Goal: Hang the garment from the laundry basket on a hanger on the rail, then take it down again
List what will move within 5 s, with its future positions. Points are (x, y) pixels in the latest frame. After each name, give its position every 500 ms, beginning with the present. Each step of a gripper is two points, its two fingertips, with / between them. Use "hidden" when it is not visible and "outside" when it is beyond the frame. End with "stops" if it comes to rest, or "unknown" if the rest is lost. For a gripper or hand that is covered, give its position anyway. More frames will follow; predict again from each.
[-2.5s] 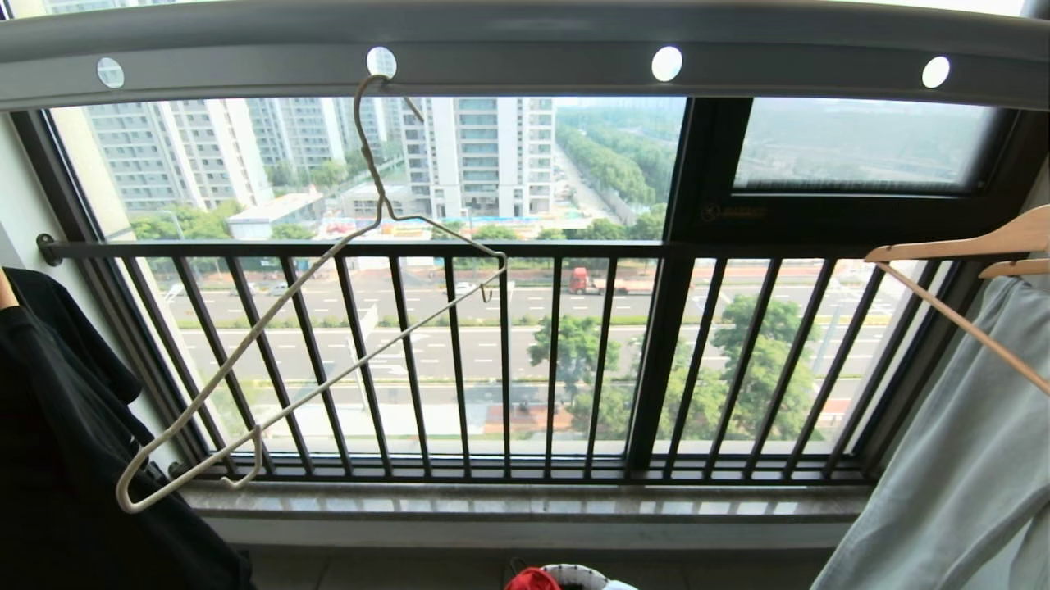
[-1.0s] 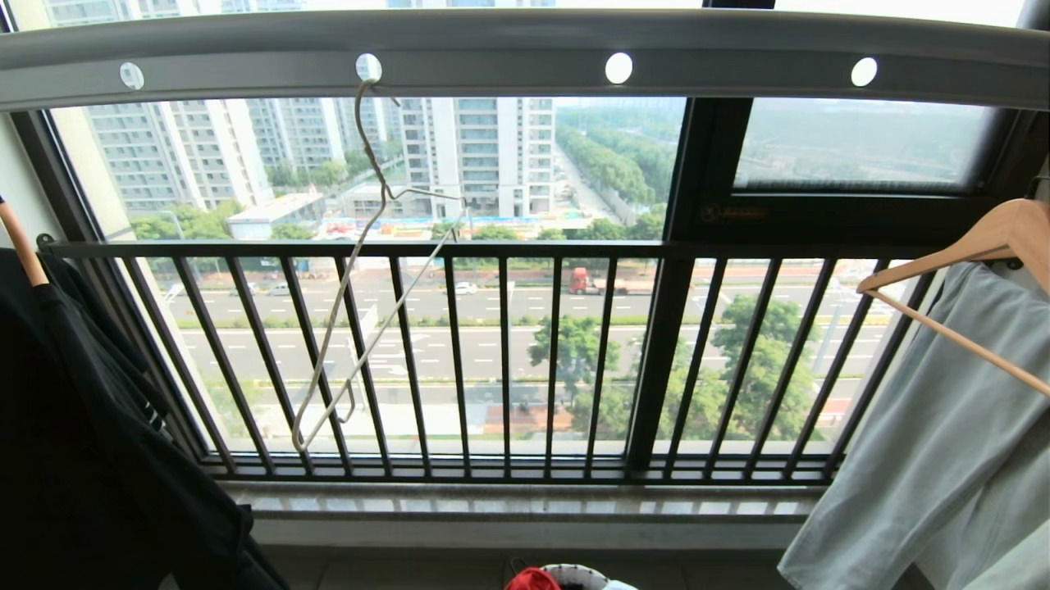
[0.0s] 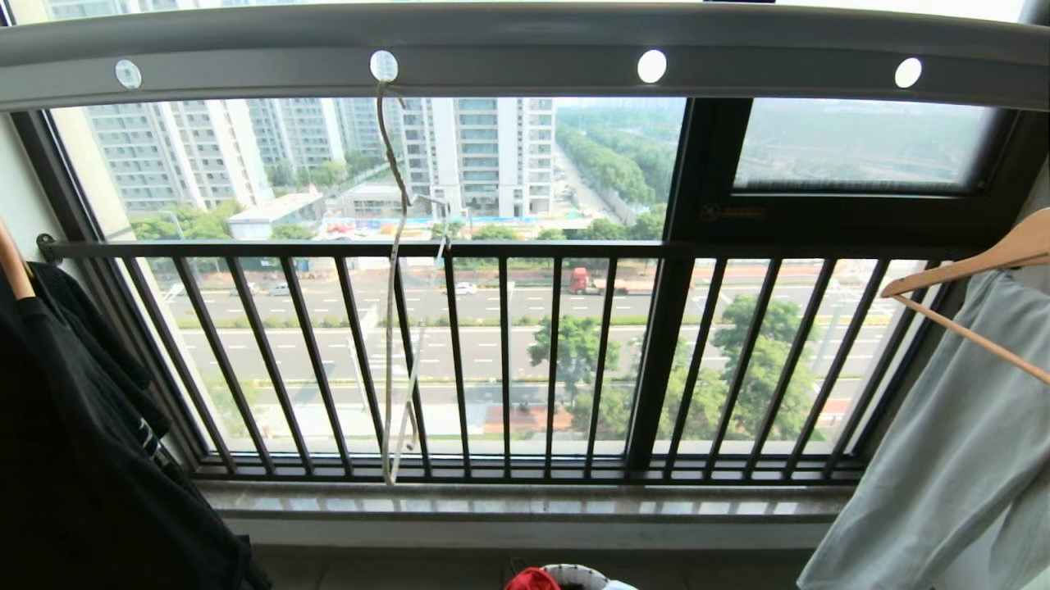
beige wire hanger: (407, 292) (404, 305) (405, 295) (372, 294) (395, 272) (406, 282) (411, 285) (411, 283) (409, 279) (407, 276) (381, 281)
robot's left gripper: outside outside (42, 319)/(43, 321) (237, 291)/(240, 292) (291, 226)/(296, 226) (293, 234)/(331, 240) (303, 207)/(402, 216) (315, 229)/(431, 247) (330, 243)/(448, 265) (317, 258)/(437, 283) (306, 257)/(430, 283)

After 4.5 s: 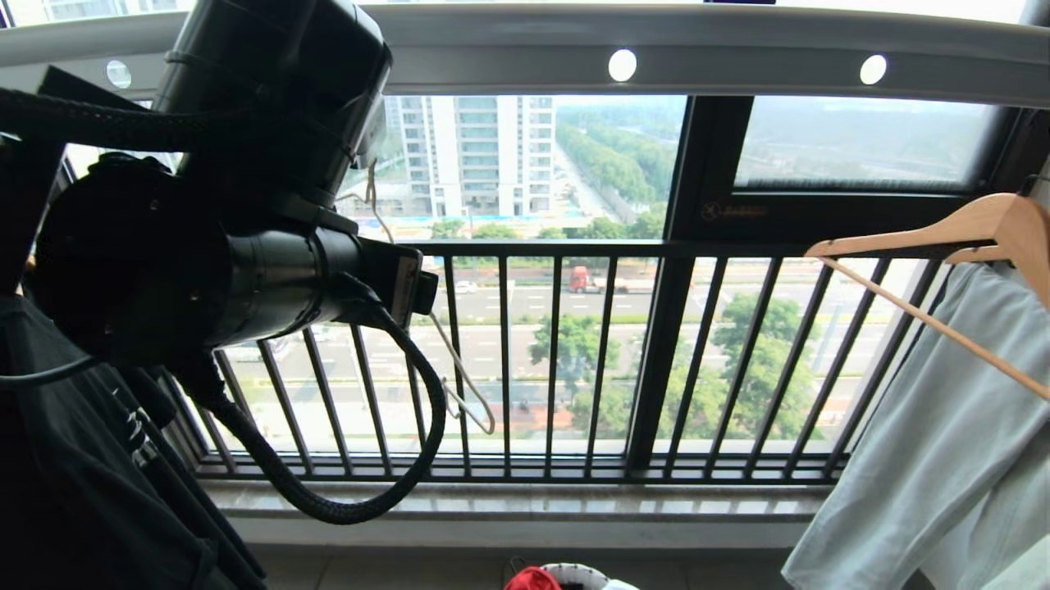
beige wire hanger: (407, 275) (379, 281) (351, 288) (354, 289) (361, 291) (369, 292) (373, 289) (377, 285) (387, 282) (372, 276) (381, 270)
robot's left gripper: (316, 258)/(437, 283) (306, 257)/(430, 283) (322, 275)/(441, 297) (352, 275)/(466, 292) (353, 276)/(467, 294) (353, 277)/(467, 294) (346, 284)/(455, 298) (375, 287)/(409, 291) (386, 287)/(393, 288) (375, 277)/(383, 277) (383, 280)/(391, 281)

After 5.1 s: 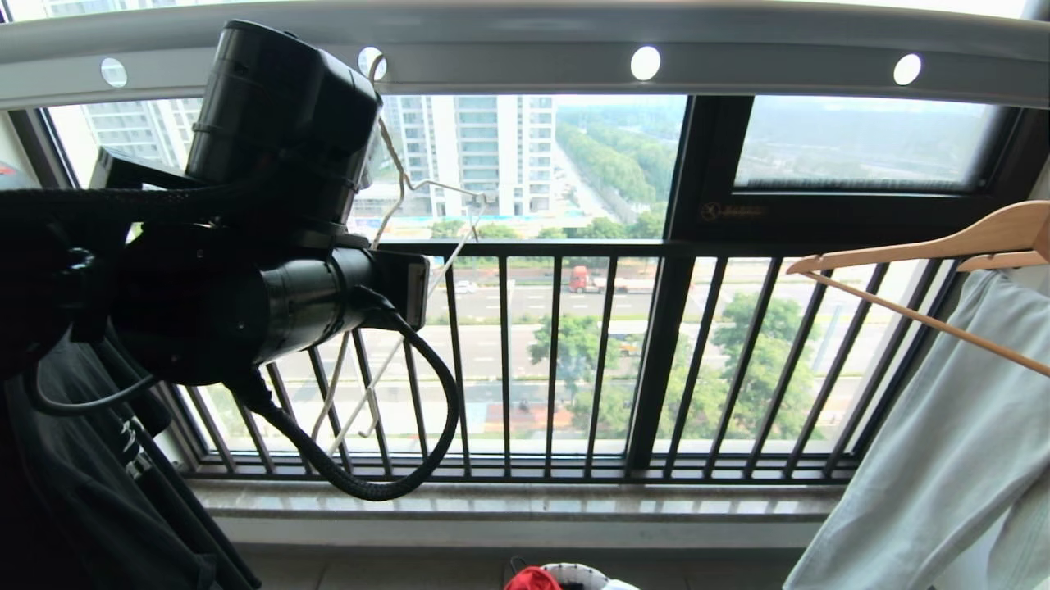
beige wire hanger: (384, 269) (386, 262) (382, 268) (383, 268) (386, 261) (366, 241) (287, 252) (208, 325) (252, 380) (310, 407) (328, 408)
robot's left gripper: (388, 276)/(396, 276) (385, 256)/(393, 257) (378, 278)/(386, 279) (386, 275)/(394, 275) (383, 267)/(391, 267) (367, 257)/(375, 257) (291, 239)/(300, 239) (199, 367)/(207, 370) (191, 440)/(198, 446) (247, 477)/(253, 483) (270, 477)/(276, 484)

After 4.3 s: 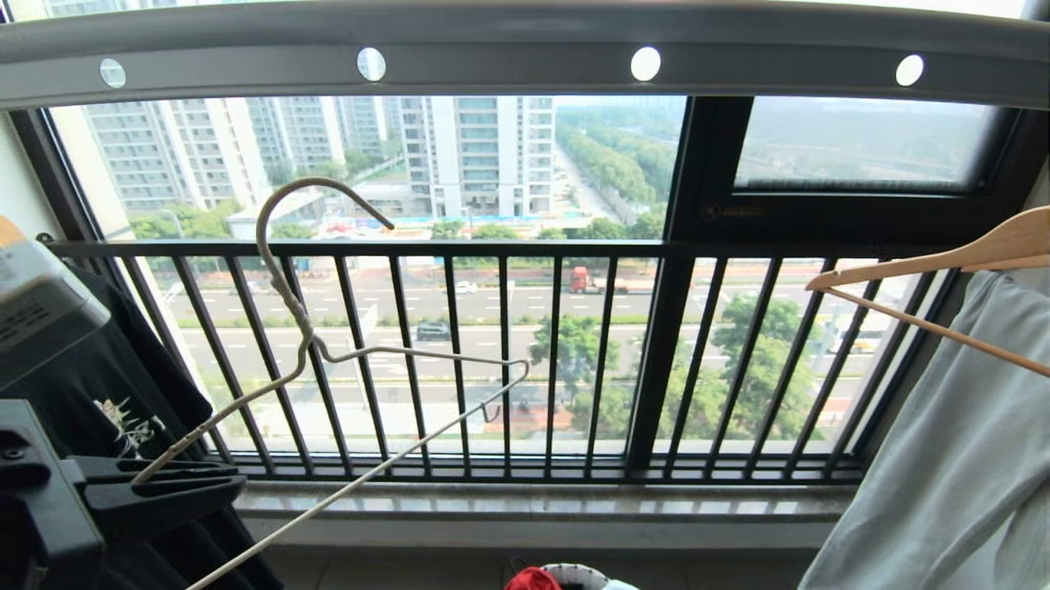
beige wire hanger: (304, 406) (322, 408) (340, 409) (348, 409) (348, 408) (347, 404) stops
red shirt: (532, 582) (532, 582) (532, 582) (532, 582) (532, 582) (532, 581) (532, 579) (533, 576) (534, 572) (535, 567) (535, 559)
robot's left gripper: (240, 467)/(246, 474) (262, 474)/(268, 481) (281, 468)/(287, 474) (291, 459)/(297, 465) (290, 458)/(297, 463) (291, 451)/(298, 456) (291, 451)/(297, 456) (287, 449)/(294, 455) (284, 449)/(290, 455) (287, 459)/(293, 465) (285, 458)/(291, 464)

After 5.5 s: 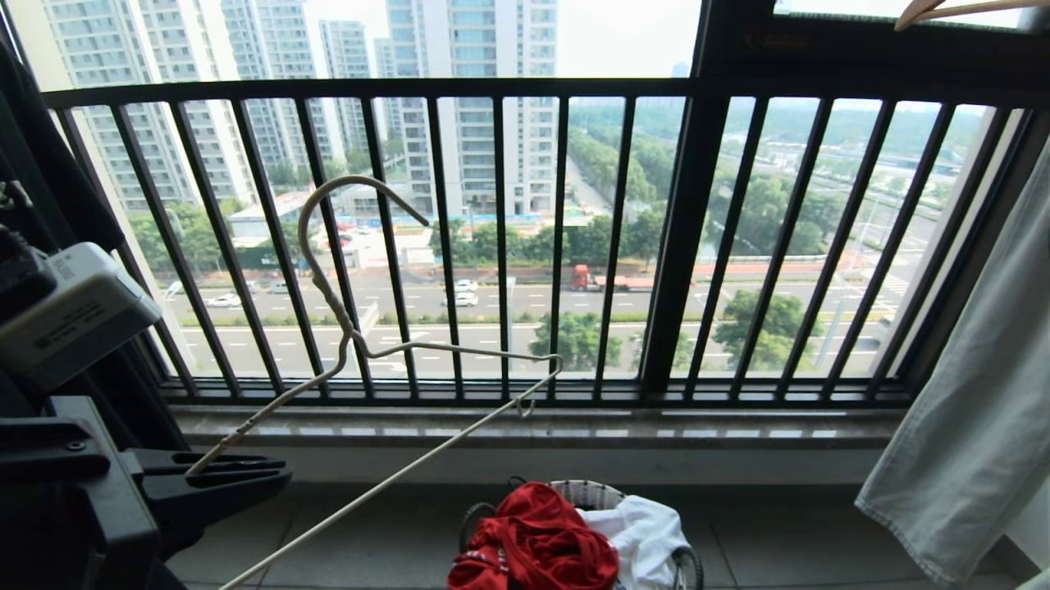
beige wire hanger: (341, 405) (341, 405) (343, 406) (339, 404) (335, 398) (333, 397) (331, 395) (331, 395) (326, 392) (322, 386) (306, 368)
red shirt: (533, 547) (531, 534) (530, 524) (530, 524) (530, 524) (528, 511) (528, 498) (528, 489) (530, 480) stops
robot's left gripper: (287, 460)/(292, 467) (287, 461)/(293, 468) (287, 464)/(293, 471) (285, 463)/(291, 469) (281, 460)/(287, 466) (281, 459)/(287, 466) (281, 459)/(287, 465) (281, 459)/(287, 466) (278, 458)/(284, 464) (279, 458)/(285, 465) (268, 434)/(274, 440)

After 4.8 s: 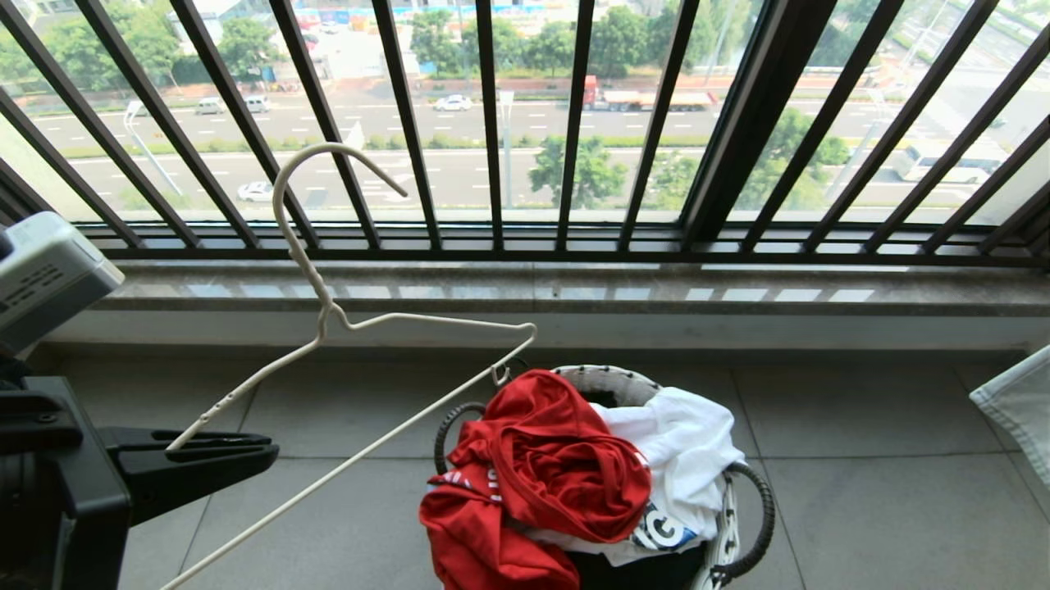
beige wire hanger: (315, 377) (293, 354) (279, 338) (269, 327) (232, 296) (224, 290) stops
robot's left gripper: (272, 445)/(278, 451) (256, 422)/(262, 428) (244, 410)/(250, 415) (237, 401)/(243, 406) (203, 373)/(208, 379) (197, 367)/(203, 371) stops
robot's right gripper: outside outside outside (898, 481)/(899, 481) (709, 466)/(710, 466) (654, 482)/(655, 482) (620, 481)/(650, 480) (617, 475)/(664, 475) (612, 483)/(666, 483) (594, 484)/(650, 485) (587, 482)/(636, 484)

